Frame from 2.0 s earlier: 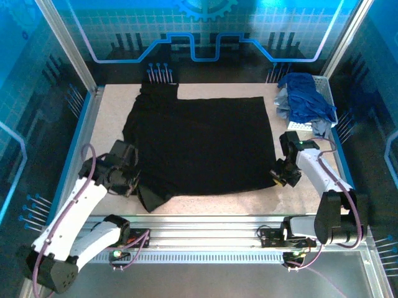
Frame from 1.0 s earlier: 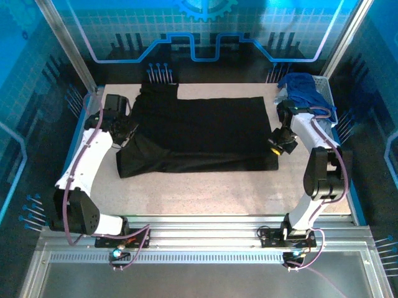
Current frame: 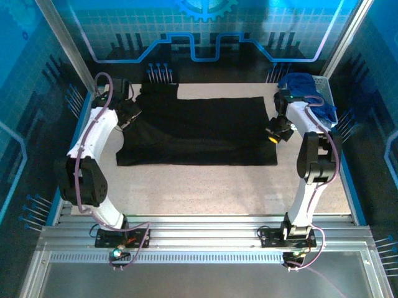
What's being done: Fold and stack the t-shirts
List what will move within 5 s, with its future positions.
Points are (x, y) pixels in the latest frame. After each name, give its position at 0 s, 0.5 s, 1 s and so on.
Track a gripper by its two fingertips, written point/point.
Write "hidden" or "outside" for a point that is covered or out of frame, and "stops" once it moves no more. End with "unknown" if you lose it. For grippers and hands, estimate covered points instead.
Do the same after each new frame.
black t-shirt: (195, 130) (195, 129) (195, 129) (195, 129) (195, 129) (195, 129) (195, 129) (195, 140) (195, 147) stops
robot's left gripper: (131, 117)/(131, 117) (131, 116)/(131, 115) (131, 118)/(131, 118) (123, 126)/(135, 117) (114, 164)/(119, 155) (120, 164)/(122, 161) (119, 161)/(120, 161) (118, 177)/(118, 177) (115, 182)/(120, 171) (147, 168)/(151, 159) (153, 164)/(155, 160)
robot's right gripper: (274, 141)/(274, 141) (271, 136)/(271, 136) (269, 135)/(270, 135) (264, 129)/(274, 134) (262, 160)/(271, 166) (266, 161)/(273, 167) (272, 161)/(272, 161) (277, 175)/(277, 176) (271, 169)/(280, 174) (216, 145)/(224, 148) (215, 145)/(222, 148)

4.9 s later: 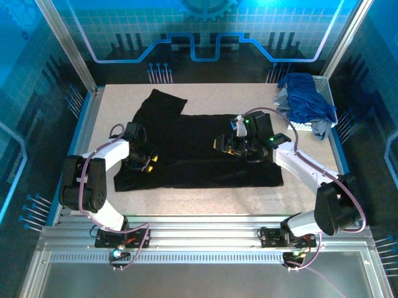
black t-shirt: (195, 147) (195, 147) (195, 147) (195, 147) (195, 147) (195, 147) (187, 151) (179, 156) stops
robot's left gripper: (151, 167)/(155, 161) (158, 153)/(158, 153) (170, 140)/(170, 140) (175, 140)/(175, 140) (161, 142)/(169, 138) (143, 159)/(146, 155) (134, 171)/(136, 166) (121, 162)/(124, 154) (137, 110)/(142, 102) (140, 101)/(146, 93) (137, 96)/(143, 87)
robot's right gripper: (215, 145)/(222, 148) (215, 145)/(222, 148) (217, 144)/(224, 147) (216, 144)/(223, 147) (222, 145)/(228, 148) (244, 159)/(250, 163) (238, 174)/(245, 178) (230, 171)/(239, 175) (247, 121)/(255, 125) (249, 120)/(258, 123) (252, 123)/(254, 124)

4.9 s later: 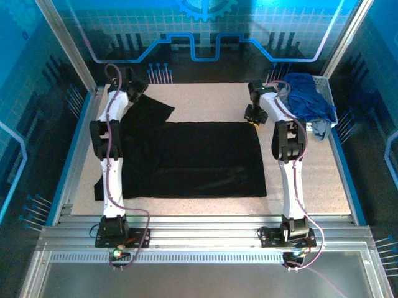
black t-shirt: (178, 156) (178, 156) (178, 156) (179, 156) (180, 158) (182, 162) (181, 168) (181, 171) stops
robot's left gripper: (137, 96)/(144, 87) (134, 105)/(140, 97) (139, 112)/(143, 107) (140, 113)/(140, 113) (133, 111)/(133, 110) (124, 131)/(124, 131) (117, 154)/(117, 154) (111, 162)/(112, 162) (108, 168)/(108, 168) (108, 174)/(108, 174) (105, 174)/(105, 174)
robot's right gripper: (252, 123)/(254, 124) (252, 123)/(252, 123) (250, 122)/(250, 123) (249, 122)/(249, 122) (251, 115)/(251, 115) (255, 129)/(255, 129) (260, 140)/(260, 141) (261, 149)/(262, 149) (262, 156)/(262, 157) stops

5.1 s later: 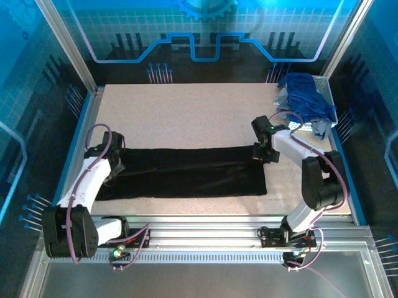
black t-shirt: (181, 173) (181, 173) (181, 173) (181, 173) (181, 173) (181, 172) (181, 172) (182, 172) (190, 165) (197, 157) (198, 155)
robot's left gripper: (105, 174)/(105, 174) (105, 175)/(105, 175) (106, 177)/(106, 177) (106, 177)/(106, 177) (107, 177)/(107, 177) (107, 177)/(107, 177) (105, 184)/(115, 177) (109, 151)/(114, 145) (126, 152)/(130, 146) (132, 138)/(139, 131) (135, 155)/(142, 148)
robot's right gripper: (264, 160)/(264, 160) (260, 162)/(270, 166) (254, 168)/(263, 174) (256, 168)/(262, 175) (258, 173)/(261, 177) (259, 169)/(265, 177) (252, 155)/(259, 161) (242, 151)/(248, 155) (249, 146)/(255, 150) (256, 132)/(264, 136) (224, 131)/(232, 134)

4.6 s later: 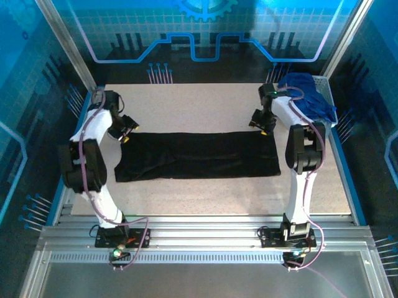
robot's left gripper: (128, 138)/(135, 130) (147, 146)/(155, 139) (160, 146)/(168, 144) (159, 150)/(165, 149) (162, 149)/(162, 149) (165, 165)/(165, 165) (163, 172)/(171, 166) (130, 156)/(137, 148) (136, 162)/(138, 161) (136, 180)/(137, 180) (119, 172)/(128, 164)
robot's right gripper: (253, 128)/(261, 132) (219, 140)/(227, 142) (209, 137)/(217, 141) (211, 135)/(219, 139) (211, 135)/(219, 138) (212, 138)/(219, 141) (216, 141)/(223, 145) (202, 146)/(209, 148) (201, 145)/(208, 148) stops

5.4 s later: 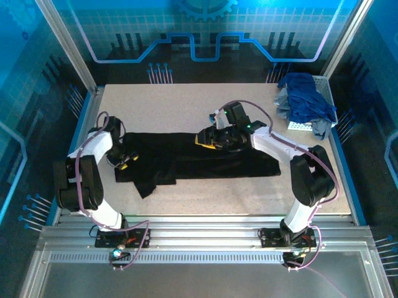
robot's left gripper: (126, 165)/(134, 159) (127, 170)/(134, 165) (131, 166)/(131, 165) (128, 155)/(128, 155) (127, 141)/(127, 141) (128, 144)/(128, 144) (127, 134)/(127, 134) (128, 137)/(130, 136) (134, 140)/(139, 137) (143, 140)/(143, 140) (159, 146)/(163, 142)
robot's right gripper: (196, 142)/(203, 145) (196, 142)/(202, 144) (196, 142)/(202, 145) (196, 142)/(202, 144) (196, 142)/(203, 145) (197, 143)/(203, 145) (196, 141)/(202, 144) (197, 141)/(203, 144) (208, 140)/(214, 143) (228, 141)/(234, 145) (248, 134)/(254, 137)

